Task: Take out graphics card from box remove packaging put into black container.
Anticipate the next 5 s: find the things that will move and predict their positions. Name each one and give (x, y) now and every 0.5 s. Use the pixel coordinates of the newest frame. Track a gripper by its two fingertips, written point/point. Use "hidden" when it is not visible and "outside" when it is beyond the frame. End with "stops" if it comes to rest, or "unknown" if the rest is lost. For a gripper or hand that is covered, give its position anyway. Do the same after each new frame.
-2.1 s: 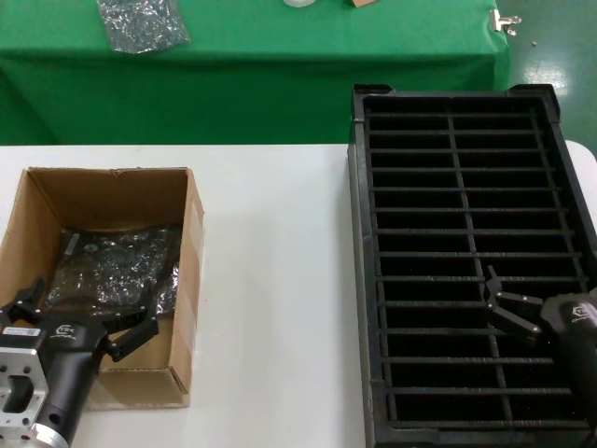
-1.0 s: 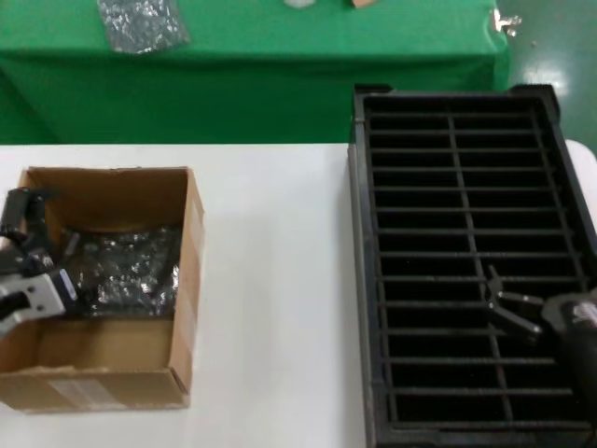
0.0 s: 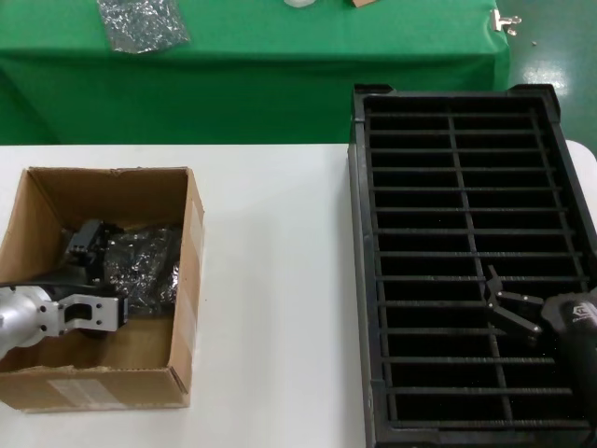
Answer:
gray antistatic bag: (116, 270) (118, 266) (118, 256) (119, 248) (114, 240) (106, 222) (110, 178) (170, 200) (178, 205) (179, 211) (180, 211)
graphics card with metal bracket: (115, 271) (117, 267) (118, 258) (118, 251) (113, 243) (106, 224) (110, 182) (170, 203) (179, 209) (180, 216) (180, 216)
robot's left gripper: (119, 232)/(119, 309) (118, 226)/(118, 294) (113, 226)/(114, 278) (114, 242)/(114, 264) (113, 238)/(113, 246) (89, 196)/(90, 201) (84, 143)/(86, 149) (169, 181)/(170, 187) (174, 185)/(174, 190) stops
robot's right gripper: (490, 271)/(591, 257) (490, 271)/(591, 257) (490, 271)/(591, 257) (490, 271)/(591, 257) (490, 271)/(591, 257) (490, 271)/(591, 257) (490, 271)/(591, 257) (490, 271)/(591, 257) (435, 244)/(535, 217) (327, 217)/(419, 172) (318, 206)/(388, 168)

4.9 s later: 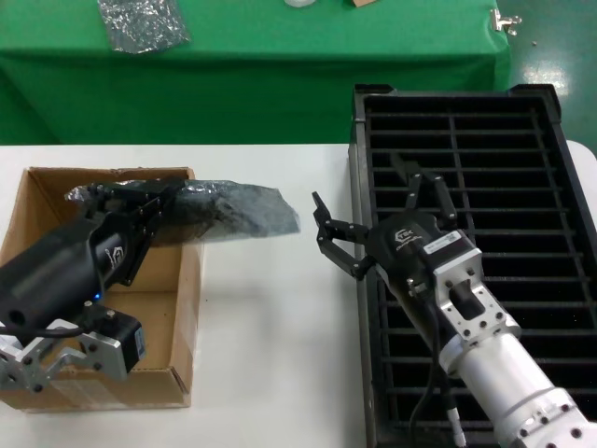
robot's right gripper: (317, 205)/(393, 164) (321, 218)/(359, 190) (277, 239)/(286, 229) (282, 241)/(286, 236) (292, 215)/(296, 211) (274, 220)/(278, 216) (285, 221)/(288, 216) (300, 217)/(304, 213) (281, 223)/(285, 219) (298, 217)/(301, 213) (290, 219)/(293, 215)

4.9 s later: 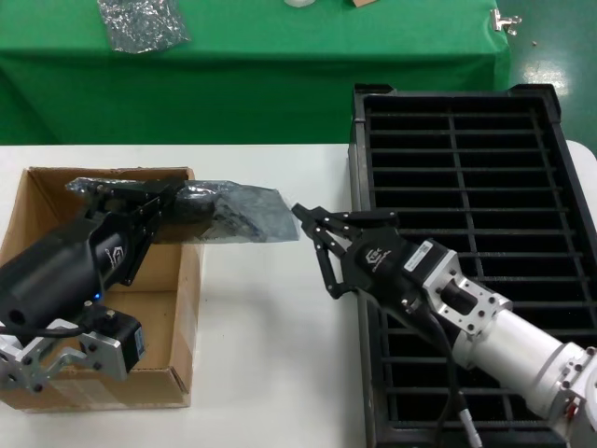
gray antistatic bag: (180, 209) (180, 209) (179, 209) (179, 209) (178, 207) (178, 211) (176, 206) (175, 204) (174, 196) (188, 178) (191, 174)
graphics card with metal bracket: (181, 214) (181, 213) (180, 213) (180, 213) (179, 210) (179, 213) (178, 208) (182, 208) (214, 207) (356, 197) (436, 178)
robot's right gripper: (295, 217)/(299, 213) (277, 225)/(280, 221) (261, 219)/(264, 214) (254, 232)/(256, 228) (238, 233)/(240, 229) (232, 245)/(239, 231) (219, 242)/(232, 219) (215, 231)/(222, 219) (268, 238)/(274, 227) (402, 238)/(409, 226) (497, 212)/(506, 200)

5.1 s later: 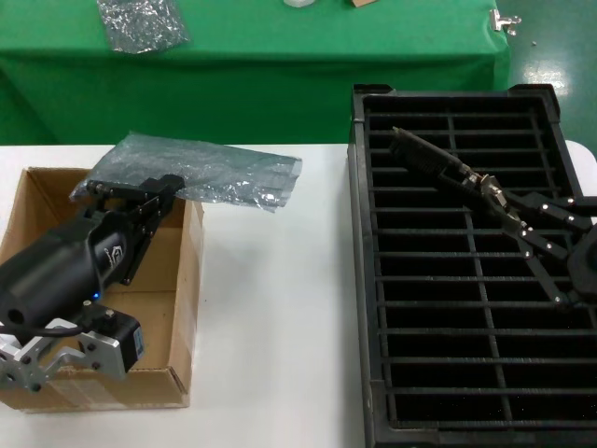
graphics card with metal bracket: (448, 174) (449, 208) (451, 243) (454, 280) (459, 321) (461, 333) (464, 329) (460, 330) (458, 333) (451, 344) (454, 345)
robot's right gripper: (497, 213)/(507, 202) (490, 214)/(499, 202) (458, 244)/(462, 230) (496, 291)/(495, 276) (510, 335)/(508, 320) (508, 329)/(506, 316) (511, 322)/(508, 309) (507, 323)/(505, 311) (505, 325)/(502, 312) (506, 331)/(499, 301) (506, 331)/(496, 273)

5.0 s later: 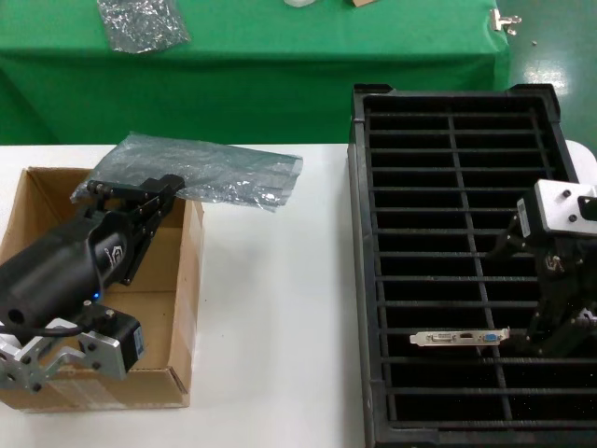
gray antistatic bag: (191, 174) (228, 180) (261, 232) (269, 284) (271, 281) (268, 293) (270, 303) (273, 310) (276, 318) stops
robot's left gripper: (174, 185)/(174, 190) (200, 186)/(202, 192) (260, 237)/(264, 242) (252, 291)/(257, 292) (233, 279)/(238, 280) (240, 269)/(253, 273) (229, 265)/(262, 276) (217, 255)/(282, 280) (209, 240)/(294, 275) (186, 232)/(278, 265) (142, 238)/(238, 262)
robot's right gripper: (506, 331)/(496, 273) (517, 348)/(499, 252) (521, 353)/(501, 244) (522, 354)/(501, 243) (522, 354)/(501, 243) (522, 354)/(501, 243) (522, 354)/(501, 243) (464, 354)/(448, 243) (344, 338)/(349, 225) (284, 289)/(324, 183) (314, 236)/(388, 159)

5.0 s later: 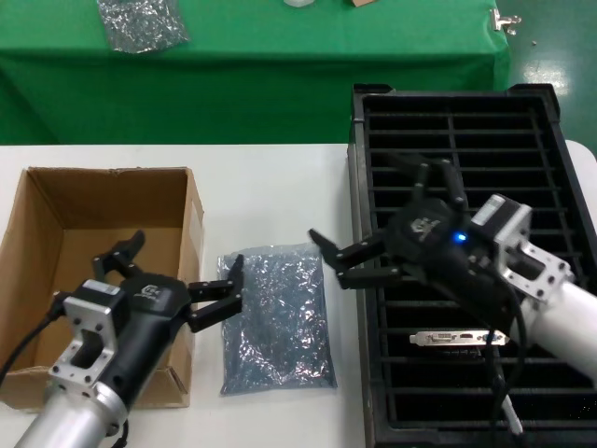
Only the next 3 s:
robot's left gripper: (142, 238)/(238, 262) (85, 264)/(184, 275) (55, 285)/(156, 289) stops
robot's right gripper: (314, 236)/(388, 159) (416, 238)/(509, 203) (478, 268)/(577, 253) stops

